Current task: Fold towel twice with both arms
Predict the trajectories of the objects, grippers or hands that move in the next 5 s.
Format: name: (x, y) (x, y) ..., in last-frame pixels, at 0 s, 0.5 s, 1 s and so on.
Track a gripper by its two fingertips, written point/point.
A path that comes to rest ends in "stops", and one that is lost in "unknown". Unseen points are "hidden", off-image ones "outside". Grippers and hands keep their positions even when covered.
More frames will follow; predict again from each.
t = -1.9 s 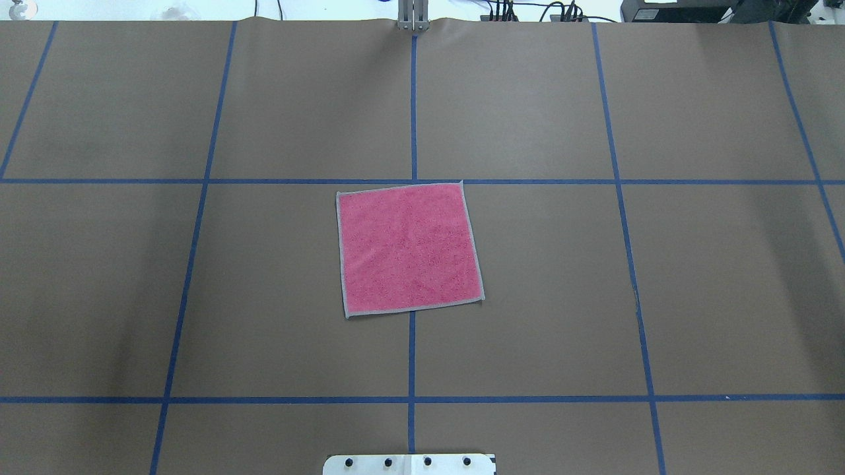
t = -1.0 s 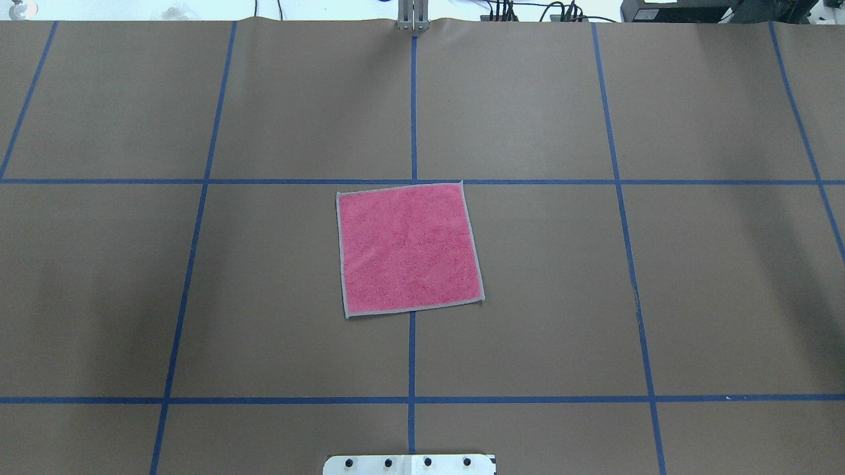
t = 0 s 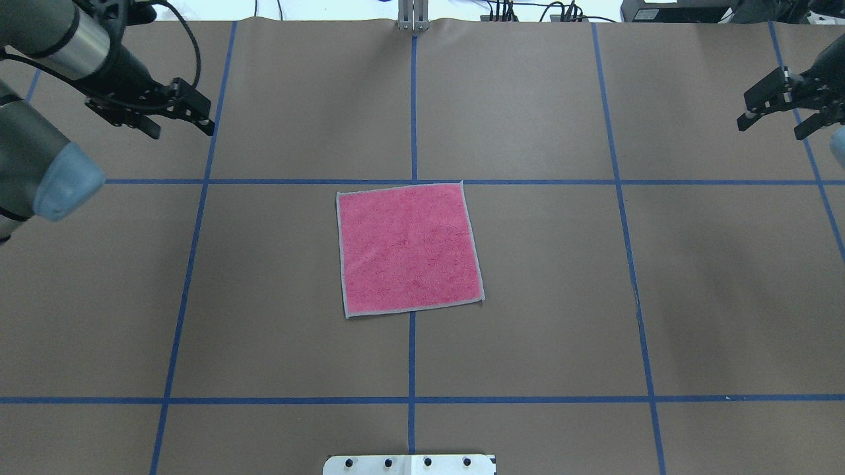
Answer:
robot's left gripper: (164, 139)/(213, 136) (271, 197)/(318, 184) (327, 250)/(371, 228) (340, 298)/(384, 277) (341, 309)/(384, 289) (344, 310)/(382, 293) (343, 311)/(380, 294) (341, 314)/(376, 298) (343, 315)/(374, 301) (344, 315)/(374, 301) (363, 309)/(365, 309)
robot's right gripper: (742, 127)/(795, 134) (667, 136)/(714, 151) (579, 175)/(621, 196) (546, 201)/(587, 222) (537, 209)/(579, 229) stops

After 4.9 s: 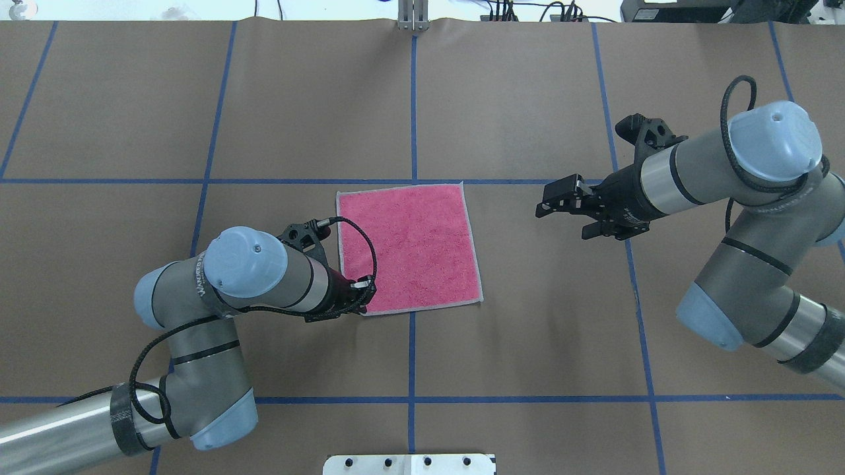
robot's right gripper: (539, 213)/(581, 233) (539, 214)/(581, 234) (516, 235)/(559, 253) (481, 260)/(525, 274) (467, 269)/(510, 282) (465, 280)/(506, 291) (466, 287)/(503, 298) (468, 289)/(503, 298) (463, 287)/(497, 296) stops

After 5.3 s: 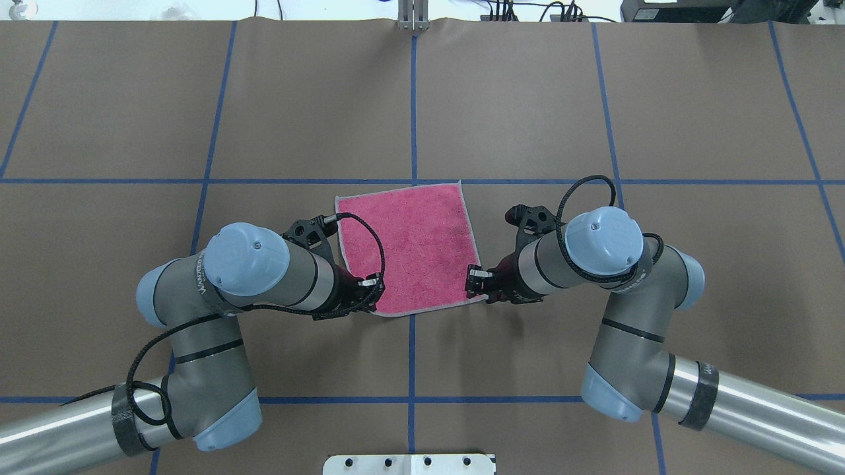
pink and grey towel: (409, 249) (409, 248) (408, 247) (410, 254) (412, 251) (413, 241) (413, 232) (412, 228) stops
robot's left gripper: (373, 307)/(374, 307) (373, 305)/(374, 304) (374, 302)/(375, 301) (375, 303)/(376, 302) (373, 287)/(374, 286) (364, 268)/(365, 267) (360, 258)/(361, 257) (357, 243)/(358, 242) (360, 234)/(361, 234) (359, 228)/(360, 228) (358, 224)/(358, 223)
robot's right gripper: (468, 292)/(489, 298) (479, 293)/(479, 293) (475, 288)/(475, 288) (464, 296)/(464, 296) (463, 296)/(464, 297) (471, 271)/(471, 271) (475, 246)/(475, 246) (470, 229)/(471, 229) (481, 213)/(481, 213) stops

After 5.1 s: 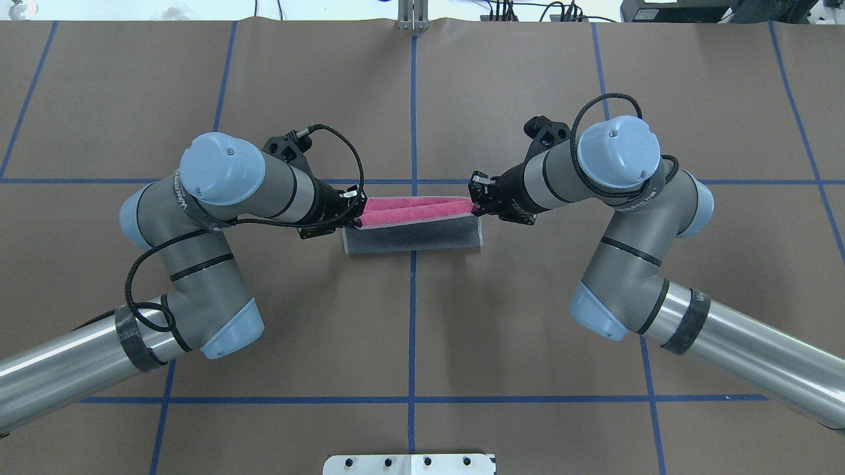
robot's left gripper: (358, 223)/(359, 223) (361, 223)/(362, 222) (360, 222)/(361, 222) (360, 222)/(361, 221) (348, 226)/(372, 212) (334, 209)/(375, 184) (308, 181)/(350, 158) (299, 182)/(341, 159) (324, 206)/(365, 182) (341, 235)/(381, 213) (344, 235)/(384, 214)
robot's right gripper: (476, 210)/(477, 210) (474, 210)/(474, 211) (472, 210)/(473, 210) (474, 207)/(475, 208) (463, 194)/(491, 212) (448, 187)/(488, 213) (439, 213)/(480, 236) (438, 219)/(479, 240) (450, 187)/(491, 209) (457, 172)/(498, 196) (457, 170)/(498, 194)

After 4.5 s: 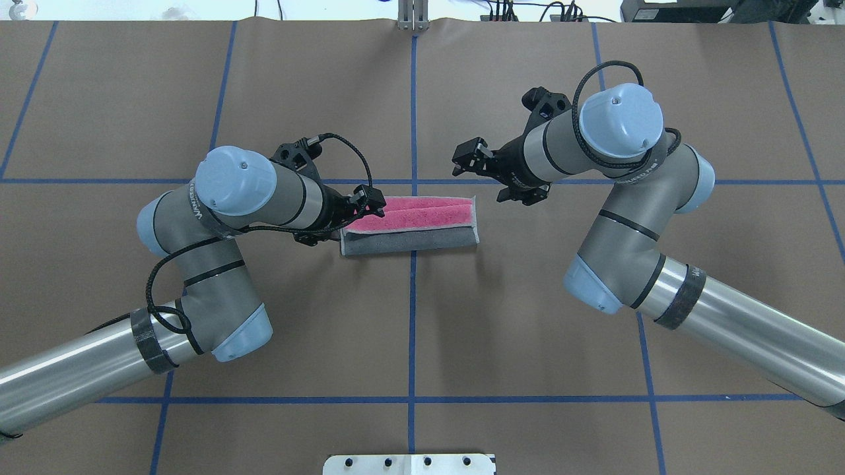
robot's left gripper: (341, 235)/(381, 213) (345, 235)/(384, 213) (352, 230)/(391, 208) (363, 225)/(402, 203) (372, 222)/(411, 200) (381, 219)/(420, 197) (387, 212)/(426, 190) (391, 206)/(429, 184) (396, 193)/(435, 171) (380, 164)/(421, 142) (367, 147)/(408, 123)
robot's right gripper: (457, 172)/(498, 196) (457, 170)/(498, 194) (457, 169)/(498, 193) (458, 168)/(499, 192) (463, 162)/(504, 187) (472, 156)/(513, 181) (478, 153)/(518, 177) (480, 152)/(521, 176) (482, 149)/(523, 174) (476, 165)/(516, 188) (457, 198)/(497, 217)

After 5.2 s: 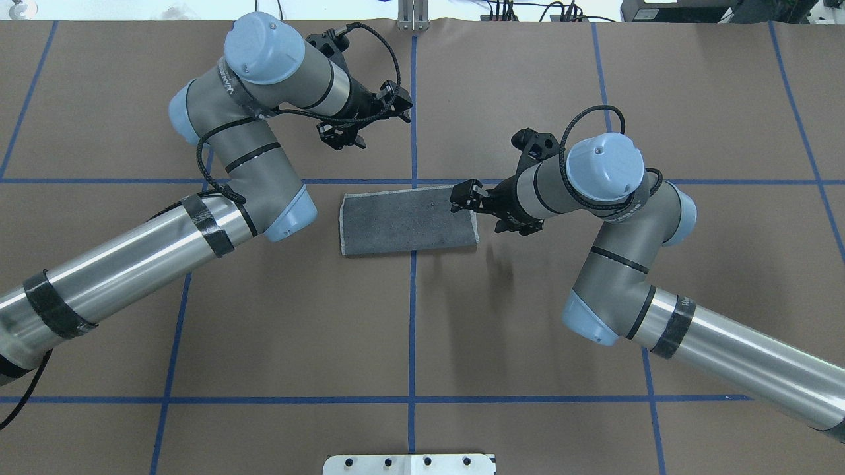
pink and grey towel: (408, 219) (408, 219) (408, 219) (408, 219) (408, 219) (419, 218) (427, 225) (417, 257) (400, 298) (397, 324) (397, 325)
robot's left gripper: (365, 143)/(406, 120) (363, 140)/(404, 117) (363, 140)/(404, 116) (360, 142)/(401, 119) (358, 144)/(399, 121) (357, 142)/(398, 119) (355, 139)/(396, 116) (353, 138)/(394, 115) (351, 135)/(392, 113) (351, 135)/(392, 112) (339, 147)/(380, 123)
robot's right gripper: (455, 208)/(496, 227) (456, 223)/(496, 240) (457, 228)/(496, 245) (461, 232)/(486, 243) (466, 234)/(475, 238) (485, 214)/(486, 214) (488, 222)/(489, 222) (450, 287)/(450, 287) (404, 343)/(405, 343) (389, 325)/(417, 335) (421, 239)/(468, 264)

